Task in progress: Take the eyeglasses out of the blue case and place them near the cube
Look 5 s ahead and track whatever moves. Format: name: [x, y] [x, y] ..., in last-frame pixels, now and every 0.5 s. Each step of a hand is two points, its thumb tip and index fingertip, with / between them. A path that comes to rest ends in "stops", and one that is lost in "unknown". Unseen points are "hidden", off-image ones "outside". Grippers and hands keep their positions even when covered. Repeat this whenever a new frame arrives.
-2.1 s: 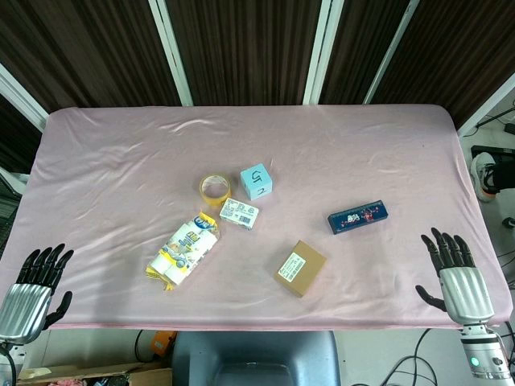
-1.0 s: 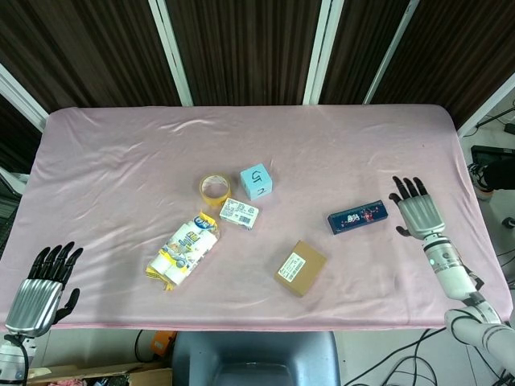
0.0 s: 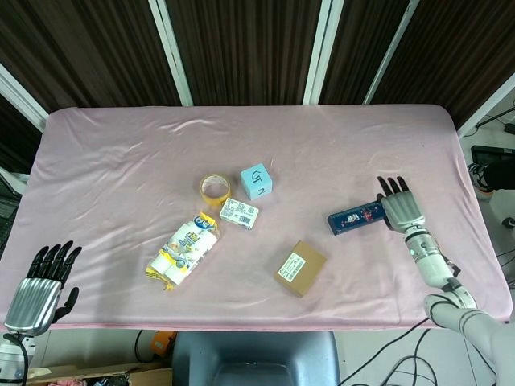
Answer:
blue glasses case: [357, 217] [356, 217] [352, 216] [348, 211] [347, 208] [347, 208] [347, 208] [345, 209] [335, 222] [344, 238] [365, 243]
wire-frame eyeglasses: hidden hidden [351, 216] [348, 219] [348, 220] [348, 220] [348, 220] [348, 220] [343, 228] [356, 237] [374, 235]
right robot hand: [385, 219]/[378, 198] [382, 217]/[376, 198] [378, 213]/[372, 194] [369, 203]/[363, 168] [363, 209]/[355, 171] [356, 226]/[346, 199] [345, 236]/[337, 216] [334, 244]/[325, 221] [342, 265]/[331, 243] [372, 282]/[360, 260] [400, 273]/[388, 253]

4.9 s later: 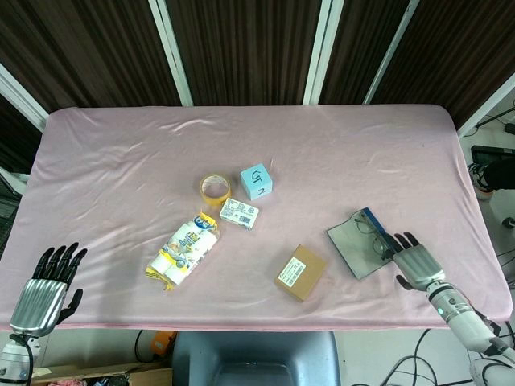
blue glasses case: [363, 243] [375, 241] [383, 234] [383, 234] [383, 234] [383, 234] [382, 233] [378, 228] [374, 220] [366, 228] [377, 220]
wire-frame eyeglasses: [373, 236] [378, 230] [376, 221] [376, 221] [376, 221] [376, 221] [375, 221] [373, 215] [370, 209] [365, 233] [373, 248]
right robot hand: [398, 277]/[385, 257] [406, 256]/[397, 235] [397, 235]/[390, 213] [398, 225]/[390, 203] [380, 216]/[375, 199] [378, 217]/[375, 202] [377, 217]/[373, 205] [374, 211]/[372, 199] [373, 204]/[368, 189] [363, 210]/[358, 197] [373, 203]/[369, 189]

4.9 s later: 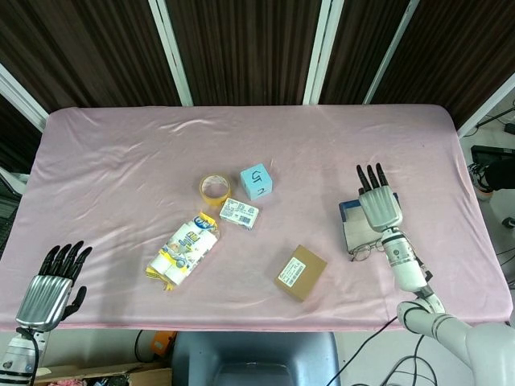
blue glasses case: [371, 223] [403, 209] stops
wire-frame eyeglasses: [373, 248] [373, 248] [373, 248] [373, 248] [373, 248] [373, 248] [372, 248] [361, 237] [320, 220] [288, 217] [283, 220]
right robot hand: [366, 206]/[362, 192] [400, 194]/[398, 179] [394, 208]/[385, 166] [380, 253]/[367, 230] [377, 251]/[367, 235] [374, 250]/[368, 238] [372, 248]/[368, 239] [361, 237]/[358, 230] [320, 222]/[316, 214] [290, 218]/[284, 207] [299, 222]/[285, 193]

